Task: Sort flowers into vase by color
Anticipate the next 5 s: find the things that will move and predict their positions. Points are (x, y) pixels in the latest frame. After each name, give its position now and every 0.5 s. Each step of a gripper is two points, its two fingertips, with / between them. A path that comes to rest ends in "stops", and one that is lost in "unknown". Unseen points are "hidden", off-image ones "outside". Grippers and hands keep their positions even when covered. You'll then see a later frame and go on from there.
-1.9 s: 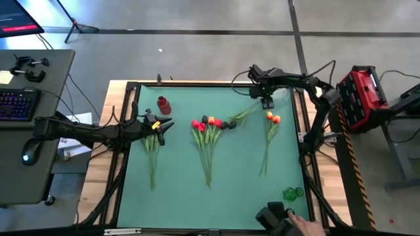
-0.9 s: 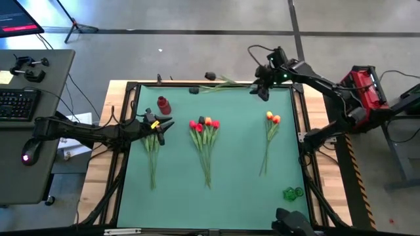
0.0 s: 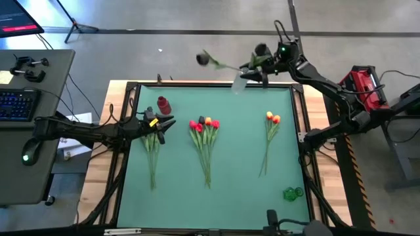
clear glass vase: (240, 81) (237, 67) (239, 51) (250, 56) (266, 74) (265, 69) (259, 59) (257, 57) (260, 59) (263, 69) (266, 79)
black tulip: (222, 66) (227, 29) (265, 28) (275, 35) (266, 48) (259, 37) (259, 23) (271, 25) (275, 34) (277, 46) (279, 57)
black tulip: (253, 63) (261, 49) (287, 44) (289, 46) (277, 52) (269, 44) (263, 37) (261, 46) (256, 51) (262, 58) (267, 64)
robot's right gripper: (242, 74)/(241, 69) (243, 60)/(242, 54) (250, 40)/(250, 35) (251, 43)/(253, 43) (264, 67)/(269, 65) (262, 68)/(267, 67) (255, 51)/(258, 48) (253, 47)/(257, 43) (259, 50)/(264, 45) (268, 63)/(274, 58) (267, 62)/(272, 59)

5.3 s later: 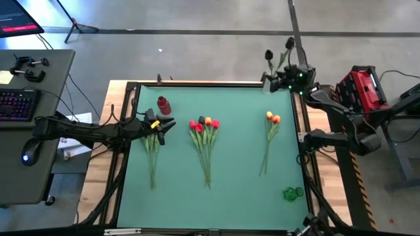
clear glass vase: (268, 85) (270, 91) (272, 96) stops
black tulip: (280, 64) (283, 72) (285, 79) stops
black tulip: (270, 68) (272, 76) (273, 82) (274, 78) stops
robot's left gripper: (174, 119)/(176, 123) (174, 119)/(176, 122) (174, 119)/(176, 122) (174, 120)/(176, 123) (174, 120)/(175, 123) (174, 120)/(175, 123) (174, 121)/(176, 124) (178, 122)/(179, 125) (186, 122)/(188, 126) (194, 118)/(200, 121) (199, 123)/(205, 126)
robot's right gripper: (269, 75)/(274, 73) (272, 83)/(278, 82) (270, 86)/(278, 84) (272, 83)/(281, 82) (272, 91)/(281, 88) (271, 105)/(280, 102) (259, 121)/(266, 117) (242, 139)/(245, 133) (236, 137)/(241, 131) (237, 140)/(242, 133) (240, 142)/(246, 135)

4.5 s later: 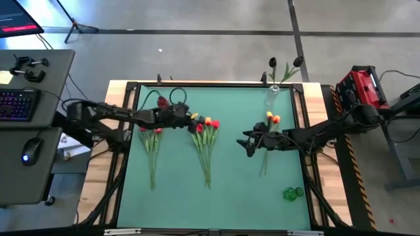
black tulip: (205, 147) (205, 147) (205, 147) (205, 147) (206, 145) (206, 137) (214, 116) (232, 96) (248, 85) (259, 90) (259, 109)
red tulip: (199, 150) (199, 151) (199, 154) (199, 154) (199, 155) (183, 150) (171, 147) stops
red tulip: (203, 154) (203, 155) (203, 157) (203, 158) (204, 159) (188, 154) (176, 151) stops
robot's left gripper: (194, 118)/(200, 121) (199, 123)/(205, 126) (201, 122)/(205, 124) (201, 126)/(205, 128) (206, 127)/(209, 128) (210, 124)/(210, 124) (223, 100)/(223, 100) (223, 82)/(223, 82) (247, 78)/(247, 78) (262, 81)/(262, 81) (261, 109)/(261, 109)
robot's right gripper: (237, 140)/(242, 133) (240, 142)/(246, 135) (241, 142)/(248, 134) (242, 142)/(248, 135) (244, 143)/(250, 135) (244, 142)/(251, 134) (246, 142)/(252, 134) (257, 139)/(262, 131) (266, 149)/(273, 144) (263, 144)/(271, 139) (264, 131)/(269, 124)

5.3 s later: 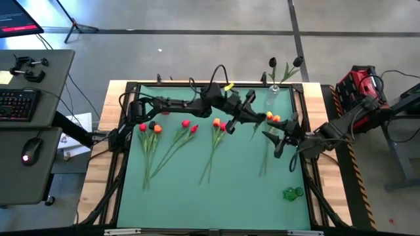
black tulip: (258, 125) (261, 126) (263, 127) (271, 120) (283, 108) (293, 95) (293, 84) (294, 73) (290, 70) (284, 72) (280, 75)
robot's left gripper: (262, 121)/(262, 121) (265, 123)/(265, 123) (266, 125)/(266, 125) (266, 118)/(264, 121) (259, 103)/(256, 108) (254, 105)/(253, 109) (256, 107)/(255, 112) stops
robot's right gripper: (262, 131)/(266, 124) (256, 130)/(259, 122) (255, 126)/(255, 125) (257, 123)/(257, 122) (272, 110)/(272, 110) (294, 88)/(294, 88) (297, 76)/(297, 76) (295, 64)/(295, 64) (290, 64)/(290, 64) (284, 67)/(284, 67) (279, 72)/(279, 72)

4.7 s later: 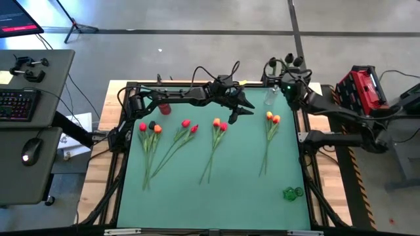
black tulip: (282, 73) (279, 76) (277, 79) (275, 81) stops
robot's left gripper: (254, 109)/(253, 114) (254, 109)/(253, 114) (253, 110)/(252, 114) (253, 109)/(252, 114) (245, 99)/(244, 104) (219, 80)/(219, 83) (174, 101)/(176, 103) (159, 123)/(165, 127) (151, 130)/(157, 133) (148, 129)/(154, 132) (152, 130)/(153, 131)
robot's right gripper: (283, 70)/(283, 70) (278, 73)/(278, 73) (275, 74)/(282, 74) (277, 72)/(285, 72) (281, 80)/(288, 78) (263, 107)/(268, 103) (255, 121)/(259, 116) (254, 127)/(257, 121) (254, 125)/(258, 119) stops

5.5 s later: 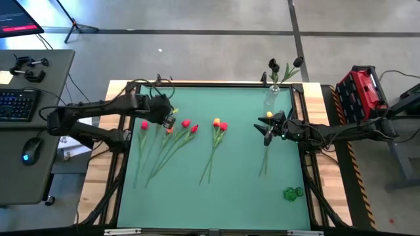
black tulip: (157, 132) (191, 119) (215, 124) (222, 128) (222, 129) (222, 127) (222, 126) (233, 112) (280, 78) (291, 69) (293, 63)
robot's left gripper: (164, 117)/(164, 117) (197, 108)/(197, 108) (221, 119)/(221, 119) (225, 122)/(225, 122) (225, 123)/(225, 123) (226, 120)/(226, 120) (226, 120)/(226, 120) (218, 105)/(219, 110) (216, 108)/(217, 114) (216, 105)/(217, 110) (217, 105)/(218, 110)
robot's right gripper: (254, 124)/(258, 119) (249, 127)/(251, 121) (237, 127)/(237, 119) (223, 126)/(225, 118) (230, 127)/(230, 121) (224, 127)/(225, 121) (222, 122)/(222, 120) (233, 109)/(233, 109) (279, 75)/(279, 75) (296, 63)/(296, 63) (296, 57)/(296, 57)

